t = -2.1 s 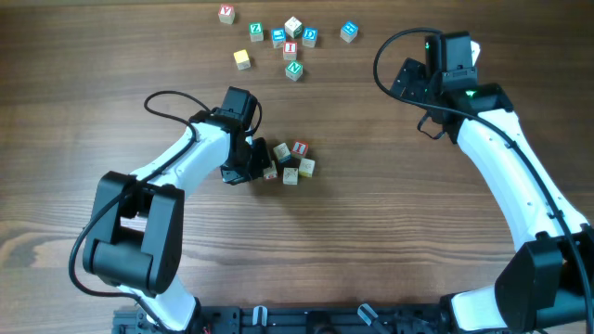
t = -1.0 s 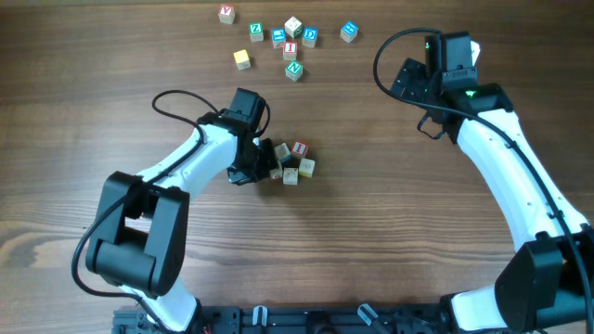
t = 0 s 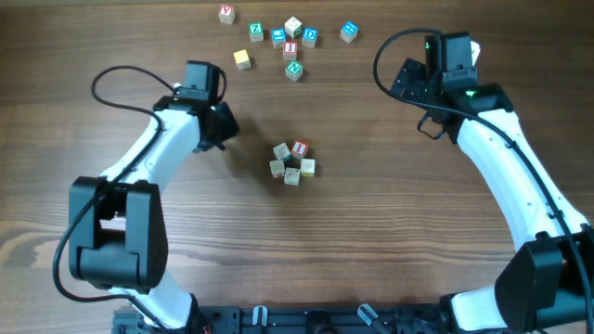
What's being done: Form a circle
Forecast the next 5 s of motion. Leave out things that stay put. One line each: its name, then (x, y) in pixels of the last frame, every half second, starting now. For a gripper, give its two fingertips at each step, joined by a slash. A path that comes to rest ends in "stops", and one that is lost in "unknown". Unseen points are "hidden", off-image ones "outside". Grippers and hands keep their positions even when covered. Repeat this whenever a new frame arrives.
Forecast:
robot's left gripper: (214, 136)/(226, 130) (193, 137)/(230, 117) (193, 137)/(230, 117) (193, 137)/(230, 117) (193, 137)/(230, 117) (193, 137)/(230, 117) (210, 184)/(250, 170) (215, 161)/(252, 148) (201, 184)/(238, 172) (173, 185)/(209, 172) (159, 183)/(194, 170)

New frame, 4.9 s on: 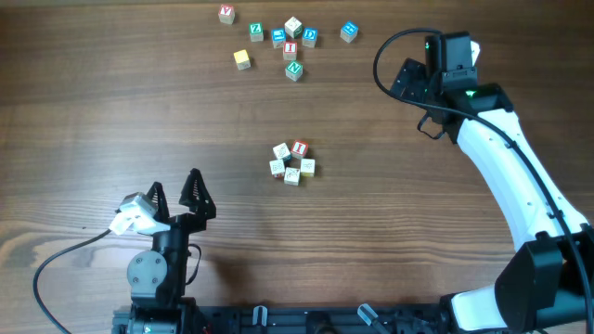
robot's right gripper: (406, 77)/(450, 96) (406, 77)/(450, 96) (406, 77)/(450, 96) (406, 77)/(450, 95) (406, 77)/(450, 95) (406, 77)/(450, 95) (406, 77)/(450, 96) (438, 49)/(486, 73) (452, 48)/(503, 73) (432, 102)/(479, 123) (420, 155)/(462, 173)

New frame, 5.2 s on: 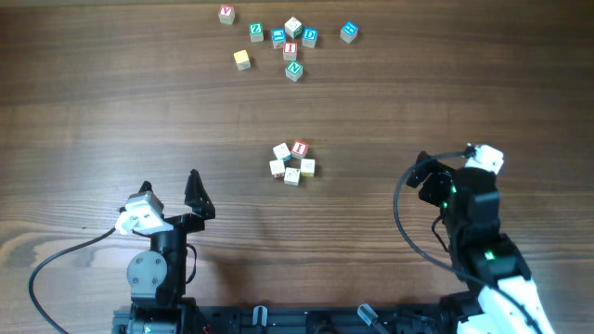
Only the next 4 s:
robot's right gripper: (423, 153)/(464, 171) (435, 156)/(474, 169) (443, 162)/(480, 173) (453, 161)/(489, 175) (453, 161)/(489, 175) (453, 161)/(489, 175) (446, 165)/(498, 172) stops

